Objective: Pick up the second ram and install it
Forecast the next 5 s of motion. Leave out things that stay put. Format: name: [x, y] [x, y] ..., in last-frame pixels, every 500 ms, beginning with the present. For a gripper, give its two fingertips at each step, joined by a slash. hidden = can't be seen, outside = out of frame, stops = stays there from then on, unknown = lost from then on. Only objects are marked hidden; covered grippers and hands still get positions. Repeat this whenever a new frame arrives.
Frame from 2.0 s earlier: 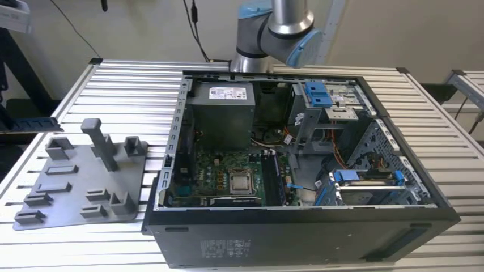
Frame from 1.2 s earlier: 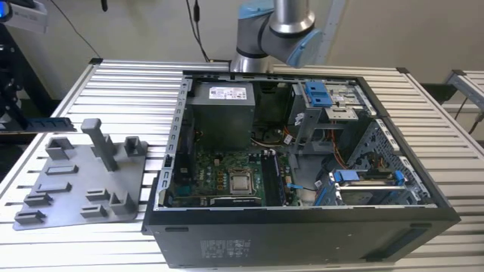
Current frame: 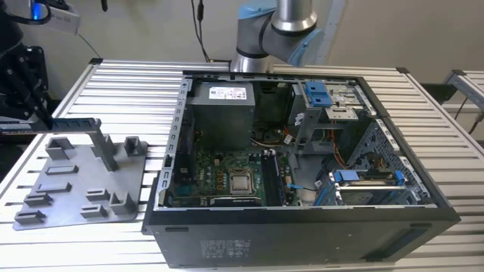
RAM stick: [46, 125] [55, 125] [63, 125] [71, 125] [80, 125] [90, 125] [100, 125] [109, 125] [118, 125] [127, 125] [136, 125]
gripper: [46, 129]/[45, 131] [56, 129]/[55, 131] [63, 129]/[62, 131] [71, 128]/[70, 131] [81, 128]/[80, 130] [91, 128]/[90, 130] [100, 128]/[99, 130] [108, 128]/[108, 130] [117, 128]/[117, 130] [126, 127]/[125, 130] [136, 127]/[136, 129]

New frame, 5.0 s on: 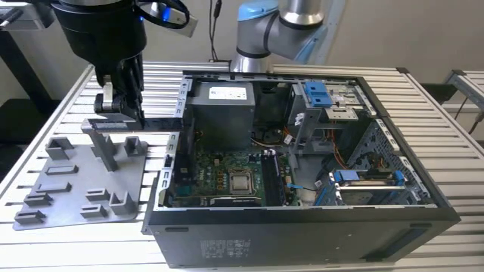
RAM stick: [136, 125] [145, 125] [155, 125] [164, 125] [173, 125] [182, 125] [190, 125] [199, 125] [208, 125] [221, 125] [231, 125]
gripper: [136, 127]/[136, 129] [145, 127]/[144, 129] [153, 127]/[153, 129] [162, 127]/[162, 129] [171, 127]/[171, 129] [179, 127]/[179, 129] [188, 127]/[187, 129] [197, 126]/[197, 129] [208, 126]/[208, 128] [219, 126]/[219, 128] [229, 126]/[229, 128]

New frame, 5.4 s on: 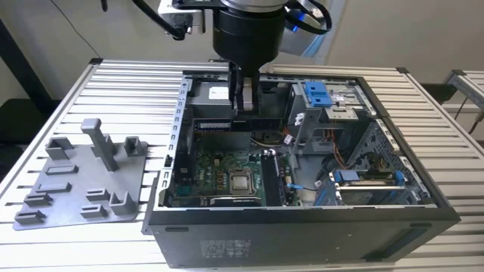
RAM stick: [239, 125] [249, 125] [259, 125] [268, 125] [279, 125] [290, 125] [295, 125] [296, 125] [295, 121] [294, 116] [292, 111]
gripper: [237, 126]/[237, 128] [247, 126]/[248, 128] [258, 126]/[258, 128] [268, 126]/[268, 128] [278, 126]/[278, 128] [288, 126]/[288, 128] [294, 126]/[295, 128] [294, 126]/[295, 128] [293, 122]/[293, 124] [291, 116]/[292, 118] [289, 110]/[290, 112]

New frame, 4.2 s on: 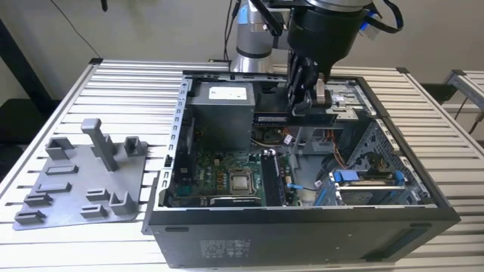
RAM stick: [295, 119] [293, 114] [291, 109] [291, 108] [291, 106] stops
gripper: [292, 119]/[293, 121] [290, 113]/[291, 115] [289, 109]/[289, 110] [289, 108]/[289, 110] [288, 106]/[288, 108] stops

